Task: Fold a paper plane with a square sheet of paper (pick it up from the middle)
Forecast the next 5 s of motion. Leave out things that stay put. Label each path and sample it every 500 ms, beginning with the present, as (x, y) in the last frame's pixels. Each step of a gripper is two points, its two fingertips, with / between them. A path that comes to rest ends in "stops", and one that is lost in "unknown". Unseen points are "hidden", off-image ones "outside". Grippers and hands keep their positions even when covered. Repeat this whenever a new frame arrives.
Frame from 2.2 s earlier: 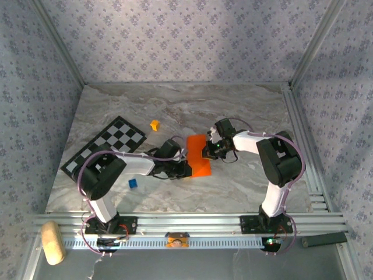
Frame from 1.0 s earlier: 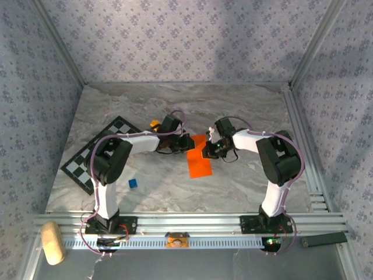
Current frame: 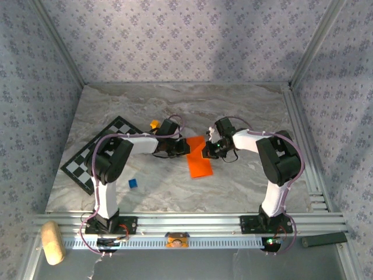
robot's left gripper: (189, 153)/(189, 153) (188, 148)/(189, 148) (188, 145)/(189, 145) (187, 144)/(188, 143) (185, 140)/(186, 140) (183, 138)/(184, 138) (184, 131)/(185, 130) (191, 154)/(192, 153) (189, 154)/(190, 153) (194, 157)/(195, 157) (191, 163)/(191, 162)

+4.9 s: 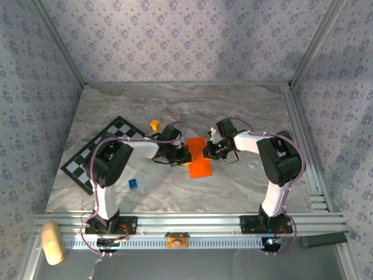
robot's left gripper: (191, 162)/(192, 162) (197, 164)/(197, 164) (192, 177)/(193, 177) (188, 170)/(190, 169) (194, 141)/(195, 140) (191, 145)/(192, 144) stops
robot's right gripper: (204, 158)/(204, 158) (204, 158)/(204, 158) (204, 158)/(204, 158) (204, 160)/(204, 160) (213, 167)/(215, 167) (211, 171)/(214, 172) (210, 174)/(214, 176) (209, 174)/(213, 176) (207, 172)/(211, 175) (210, 173)/(214, 175) (211, 174)/(216, 177)

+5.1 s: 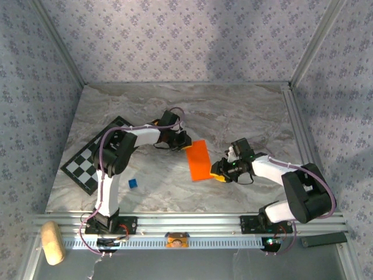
robot's left gripper: (190, 147)/(191, 146) (190, 147)/(191, 146) (190, 147)/(191, 146) (191, 146)/(193, 146) (191, 146)/(193, 146) (188, 140)/(194, 139) (194, 154)/(201, 157) (204, 167)/(212, 176) (204, 166)/(211, 177) (206, 168)/(210, 172) (207, 170)/(207, 170)
robot's right gripper: (210, 173)/(215, 177) (210, 172)/(215, 176) (207, 168)/(212, 172) (204, 161)/(207, 165) (206, 161)/(207, 162) (208, 160)/(208, 160) (209, 156)/(209, 157) stops

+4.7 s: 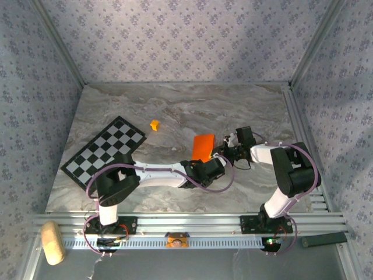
robot's left gripper: (206, 170)/(207, 171) (206, 169)/(206, 169) (210, 166)/(210, 166) (212, 166)/(212, 166) (209, 168)/(209, 168) (205, 168)/(205, 168) (204, 168)/(204, 168) (201, 165)/(201, 165) (198, 165)/(198, 165) (196, 163)/(196, 163) (195, 162)/(195, 162)
robot's right gripper: (209, 157)/(210, 158) (216, 153)/(218, 156) (223, 157)/(226, 160) (218, 166)/(218, 166) (215, 170)/(215, 171) stops

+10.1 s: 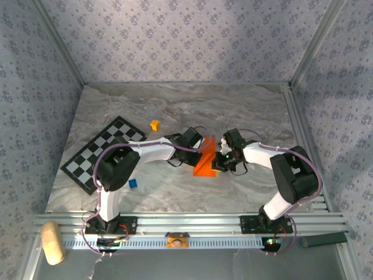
robot's right gripper: (213, 169)/(213, 169) (213, 169)/(213, 169) (213, 169)/(213, 169) (213, 169)/(213, 169) (213, 169)/(213, 169) (213, 169)/(213, 169) (213, 166)/(215, 167) (217, 163)/(218, 164) (210, 162)/(210, 162) stops

